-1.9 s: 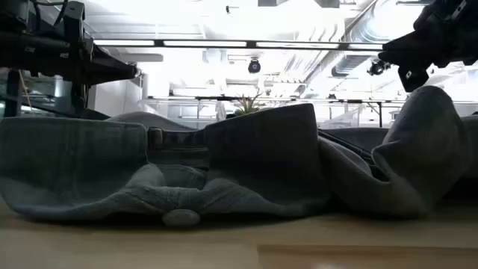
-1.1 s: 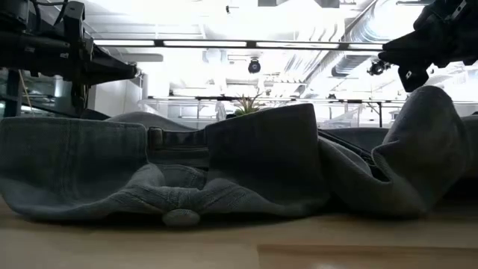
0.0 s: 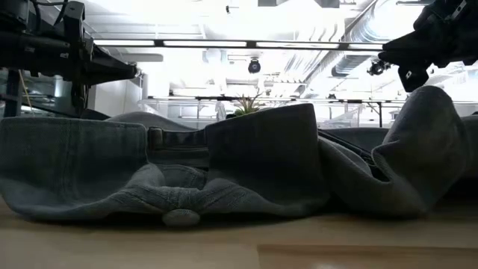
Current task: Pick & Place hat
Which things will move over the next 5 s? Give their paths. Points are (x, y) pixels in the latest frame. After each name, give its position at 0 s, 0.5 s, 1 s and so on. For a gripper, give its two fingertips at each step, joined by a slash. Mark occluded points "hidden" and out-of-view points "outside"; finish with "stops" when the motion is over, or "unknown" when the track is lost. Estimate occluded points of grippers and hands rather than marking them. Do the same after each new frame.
robot's left gripper: (132, 74)/(132, 74) (132, 74)/(132, 74) (132, 74)/(132, 74) (133, 73)/(133, 73) (133, 72)/(133, 72) (136, 56)/(136, 42) (143, 60)/(141, 34) (144, 72)/(144, 38) (151, 109)/(171, 77) (163, 129)/(185, 98) (168, 139)/(192, 106)

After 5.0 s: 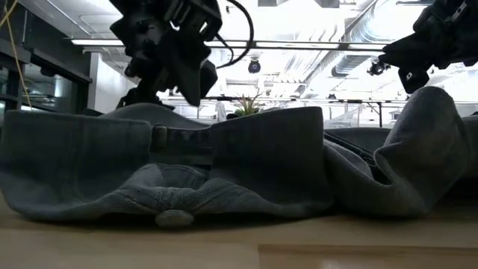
grey-green baseball cap: (166, 164) (167, 162) (170, 158) (173, 154) (176, 152) (177, 155) (177, 159) (178, 162) (177, 162) stops
robot's left gripper: (168, 139)/(192, 106) (163, 134)/(183, 106) (172, 121)/(172, 120) (179, 110)/(179, 110) (187, 67)/(187, 67) (194, 84)/(194, 84) (199, 96)/(210, 73) (186, 138)/(207, 94) (183, 140)/(200, 92) (175, 168)/(188, 142) (174, 156)/(175, 154)

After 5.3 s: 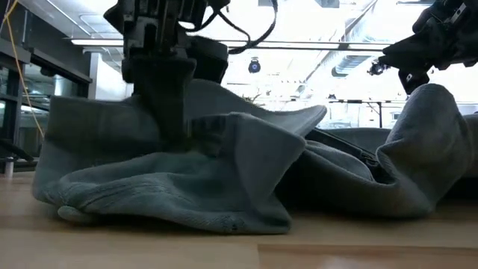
grey-green baseball cap: (172, 160) (192, 79) (216, 20) (217, 32) (203, 49) (194, 64) (195, 81) (191, 104) (186, 124) (185, 129) (185, 131)
robot's left gripper: (176, 141)/(176, 141) (189, 32)/(189, 32) outside (211, 16)/(211, 16) (195, 48)/(195, 48) (189, 55)/(189, 55) (193, 76)/(193, 76) (190, 98)/(190, 98) (183, 118)/(183, 118) (183, 120)/(184, 120) (180, 119)/(187, 113)

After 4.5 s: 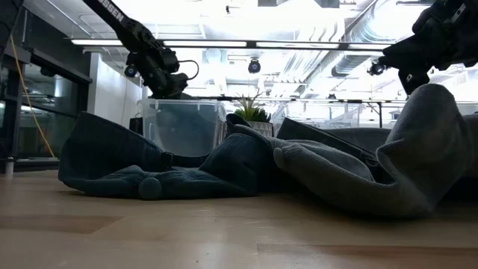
robot's left gripper: (183, 120)/(184, 120) (180, 119)/(187, 113) (179, 105)/(186, 103) (183, 103)/(185, 102) (184, 93)/(190, 91) (199, 70)/(204, 60) (224, 53)/(231, 36) (253, 53)/(264, 27) (259, 47)/(276, 12) (257, 50)/(272, 8) (264, 58)/(281, 12)
robot's right gripper: (382, 54)/(379, 60) (382, 54)/(379, 60) (382, 54)/(379, 60) (382, 54)/(379, 60) (382, 54)/(379, 60) (382, 54)/(379, 60) (382, 54)/(379, 60) (382, 53)/(379, 61) (392, 48)/(388, 57) (397, 61)/(393, 70) (413, 71)/(410, 81)

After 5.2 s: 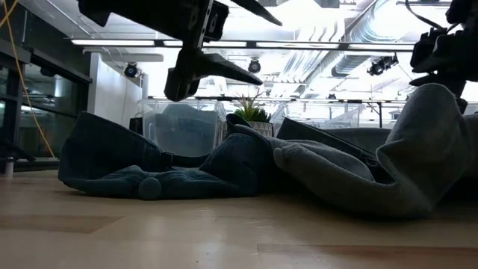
grey baseball cap: (390, 157) (390, 157) (390, 157) (390, 157) (390, 157) (390, 157) (390, 157) (377, 159) (366, 161) (358, 162) (360, 158)
blue denim cap: (166, 163) (166, 163) (166, 163) (166, 163) (166, 163) (166, 163) (166, 163) (165, 163) (161, 163) (156, 163) (148, 164)
dark navy cap: hidden hidden hidden hidden hidden hidden hidden (396, 155) (392, 153) (387, 151) (383, 146)
robot's left gripper: (264, 67)/(281, 20) (263, 71)/(280, 21) (254, 84)/(270, 35) (254, 83)/(270, 34) (245, 91)/(260, 41) (243, 90)/(257, 39) (247, 98)/(261, 51) (244, 102)/(259, 56) (242, 127)/(262, 86) (249, 146)/(271, 104) (249, 146)/(271, 104)
robot's right gripper: (414, 74)/(412, 84) (428, 83)/(429, 91) (423, 82)/(425, 90) (404, 69)/(405, 79) outside outside outside outside outside (454, 151)/outside (469, 153)/(471, 155)

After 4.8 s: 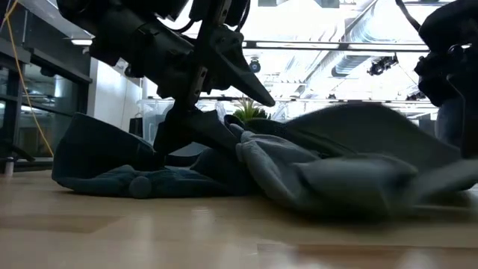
grey baseball cap: (353, 163) (371, 151) (388, 146) (388, 150) (369, 149) (354, 148) (324, 139) (301, 133) (293, 131) (290, 135) (286, 137)
blue denim cap: (153, 164) (141, 164) (134, 164) (134, 164) (133, 164) (132, 164) (127, 163) (121, 162) (116, 161) stops
dark navy cap: (385, 149) (380, 140) (376, 135) (374, 137) (369, 138) (364, 138) (361, 138) (361, 137) (363, 137) (363, 137) (380, 155)
robot's left gripper: (250, 146)/(272, 105) (253, 133)/(273, 83) (278, 108)/(295, 60) (285, 99)/(292, 54) (294, 93)/(296, 70) (271, 111)/(259, 98) (272, 113)/(250, 106) (266, 138)/(248, 151) (254, 145)/(245, 153) (248, 152)/(248, 152) (247, 151)/(247, 151)
robot's right gripper: (470, 159)/(475, 164) outside outside outside (458, 122)/(458, 122) (427, 122)/(427, 122) (408, 115)/(408, 115) (379, 96)/(379, 96) (381, 93)/(381, 93) (385, 93)/(385, 93) (391, 47)/(395, 74)

